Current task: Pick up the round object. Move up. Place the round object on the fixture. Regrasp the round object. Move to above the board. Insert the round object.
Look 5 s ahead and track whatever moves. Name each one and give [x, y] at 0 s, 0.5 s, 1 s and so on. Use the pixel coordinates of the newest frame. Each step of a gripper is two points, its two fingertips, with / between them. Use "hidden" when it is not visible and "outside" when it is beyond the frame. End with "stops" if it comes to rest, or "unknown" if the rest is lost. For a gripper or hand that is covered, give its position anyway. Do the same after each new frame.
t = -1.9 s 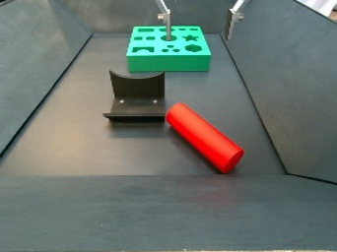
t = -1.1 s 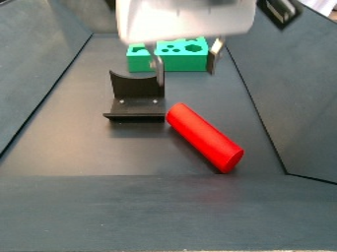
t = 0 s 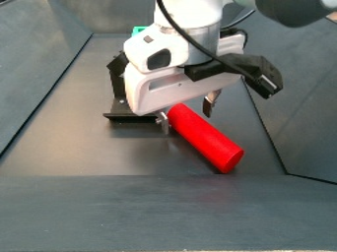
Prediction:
red cylinder: [204, 138] [204, 138] [203, 138] [200, 136] [202, 124] [205, 107] [211, 88] [219, 58] [190, 17] [176, 13] [157, 27]
gripper: [168, 130]/[203, 116] [170, 133]/[204, 119] [179, 129]/[195, 122] [176, 126]/[192, 120] [177, 118]/[193, 112] [178, 103]/[195, 97] [178, 81]/[196, 76] [181, 52]/[201, 47] [164, 9]/[186, 9] outside [143, 18]/[163, 19]

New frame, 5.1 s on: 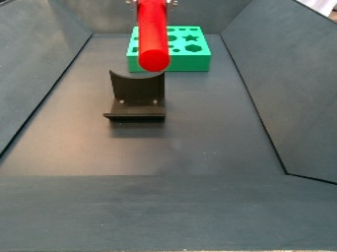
red cylinder: [153, 31] [140, 33] [142, 32] [143, 49] [141, 72] [138, 75] stops
gripper: [141, 18]/[160, 19] [129, 16]/[148, 17] [129, 14]/[148, 13] [131, 29]/[149, 29] [132, 56]/[148, 55] [126, 63]/[155, 63] [119, 43]/[157, 42] [115, 15]/[156, 13] outside outside outside

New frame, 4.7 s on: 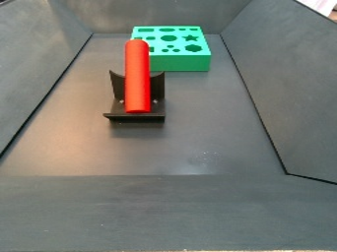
red cylinder: [137, 76] [137, 76] [137, 76] [137, 76] [137, 76] [137, 76] [137, 76] [137, 75] [131, 50] [134, 27] [138, 7]
gripper: outside outside outside outside outside [113, 15]/[156, 10] [116, 46]/[156, 43] [129, 63]/[145, 62] [123, 37]/[142, 36] outside outside

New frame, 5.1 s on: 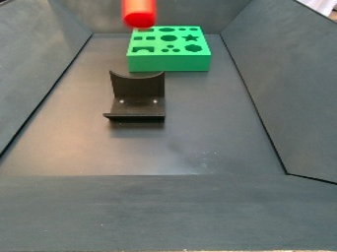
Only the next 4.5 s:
red cylinder: [139, 3] hidden hidden hidden hidden [170, 5] [168, 12] [168, 14] [169, 18] [169, 25]
gripper: outside outside outside outside outside outside outside outside [161, 1]/[174, 1] [162, 13]/[174, 12]

